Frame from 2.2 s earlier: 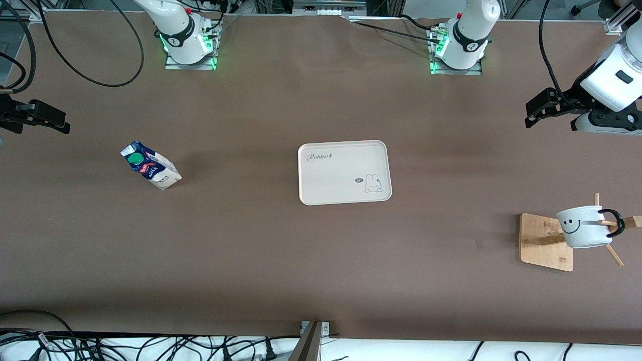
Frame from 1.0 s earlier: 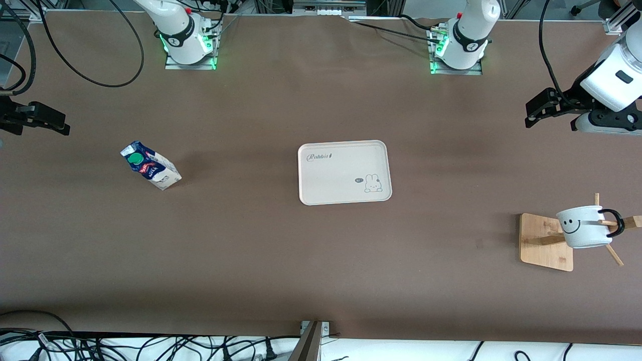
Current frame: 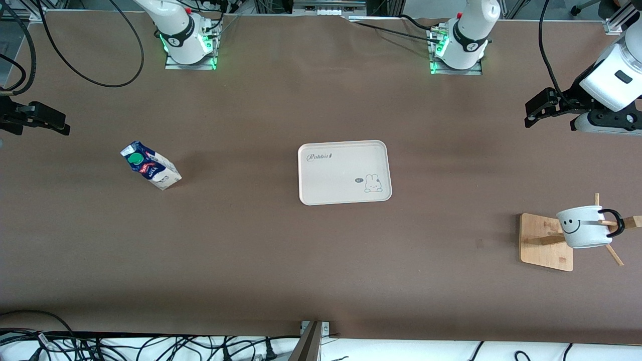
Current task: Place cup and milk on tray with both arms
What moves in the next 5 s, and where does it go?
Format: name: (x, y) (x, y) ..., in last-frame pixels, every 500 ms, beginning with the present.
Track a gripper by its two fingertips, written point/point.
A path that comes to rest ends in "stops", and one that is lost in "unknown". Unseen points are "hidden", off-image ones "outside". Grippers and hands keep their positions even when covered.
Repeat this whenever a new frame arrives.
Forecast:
robot's right gripper: (23, 131)/(67, 131) (24, 131)/(67, 131) (24, 131)/(68, 131) (24, 131)/(67, 131) (43, 135)/(85, 133) (58, 147)/(98, 140) (88, 159)/(125, 150) (95, 171)/(128, 155) (101, 176)/(132, 158) (103, 182)/(132, 166) (118, 173)/(144, 157)

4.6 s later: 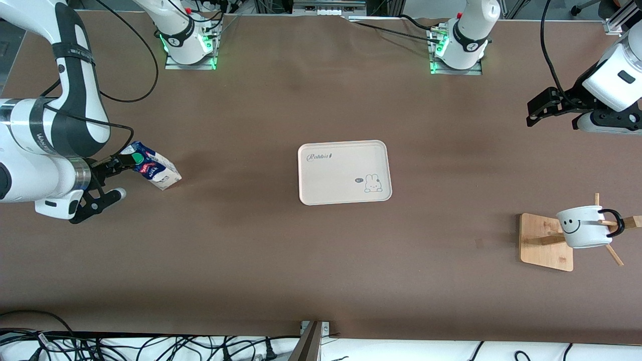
blue and white milk carton: (151, 165) (151, 165) (151, 165) (151, 165) (151, 165) (151, 165) (151, 165) (151, 165) (151, 166) (140, 161) (130, 145)
robot's left gripper: (531, 122)/(573, 125) (531, 122)/(573, 125) (531, 122)/(573, 125) (531, 122)/(573, 125) (531, 122)/(573, 125) (531, 122)/(573, 125) (531, 122)/(573, 125) (531, 122)/(573, 125) (531, 122)/(573, 125) (544, 122)/(585, 124) (543, 125)/(585, 127)
robot's right gripper: (104, 181)/(132, 165) (119, 172)/(144, 157) (120, 169)/(145, 153) (123, 166)/(147, 150) (120, 165)/(144, 149) (122, 165)/(146, 149) (122, 163)/(146, 148) (126, 164)/(149, 149) (134, 160)/(146, 153) (131, 152)/(136, 149) (114, 125)/(117, 124)

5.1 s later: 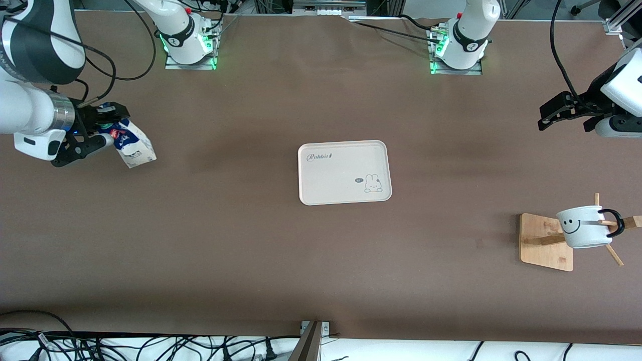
blue and white milk carton: (128, 142) (167, 135) (214, 131) (259, 130) (290, 140) (309, 152) (314, 155) (319, 158) (323, 154) (326, 157) (328, 157)
robot's right gripper: (116, 124)/(119, 122) (159, 117)/(162, 116) (212, 113)/(216, 112) (262, 113)/(266, 113) (303, 122)/(306, 122) (311, 136)/(314, 135) (313, 152)/(316, 151) (314, 150)/(317, 150) (325, 143)/(328, 143) (327, 153)/(330, 154) (329, 152)/(332, 152)

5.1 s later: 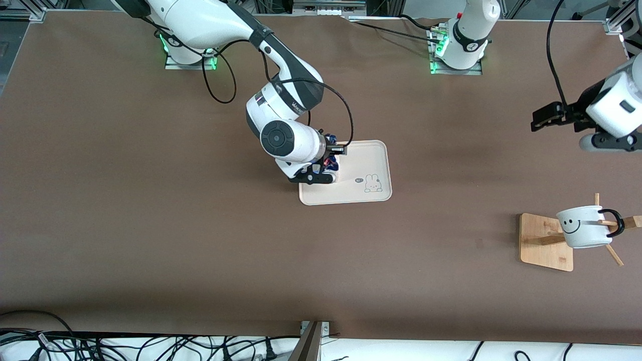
white smiley mug: (587, 227) (587, 227) (587, 227) (587, 227) (588, 230) (593, 240) (590, 234) (583, 223) (583, 215) (573, 207) (535, 202)
robot's left gripper: (535, 126)/(575, 128) (557, 164)/(592, 160) (573, 202)/(604, 194) (562, 208)/(584, 197) (569, 223)/(587, 211) (571, 231)/(582, 223) (568, 227)/(573, 223) (560, 211)/(562, 209) (560, 202)/(562, 201) (552, 193)/(555, 192) (519, 184)/(522, 184)
robot's right gripper: (329, 151)/(333, 152) (319, 152)/(343, 153) (309, 134)/(339, 133) (261, 98)/(298, 94) (174, 118)/(216, 109) (136, 131)/(179, 122) (60, 162)/(105, 150) (20, 167)/(64, 155) (46, 170)/(86, 164) (40, 156)/(82, 150) (48, 147)/(90, 146)

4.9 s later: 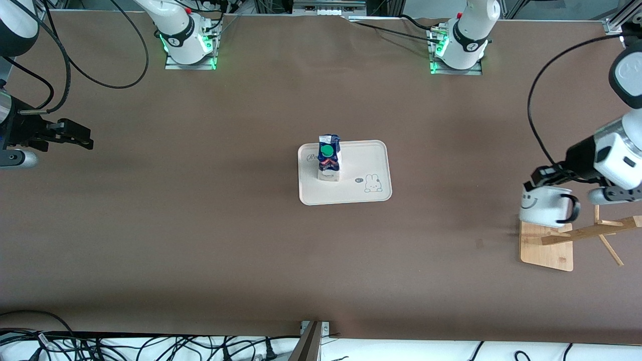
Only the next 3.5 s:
white smiley mug: (547, 207) (471, 177) (426, 167) (381, 156) (371, 159) (376, 168) stops
robot's left gripper: (527, 187)/(530, 187) (453, 152)/(456, 153) (374, 145)/(377, 145) (353, 146)/(355, 145) (352, 156)/(356, 153) (350, 164)/(369, 150) (413, 173)/(441, 160) (472, 178)/(507, 176)
robot's right gripper: (48, 147)/(90, 146) (48, 147)/(90, 145) (54, 147)/(94, 146) (54, 153)/(95, 153) (51, 153)/(91, 154) (43, 152)/(83, 154) stops

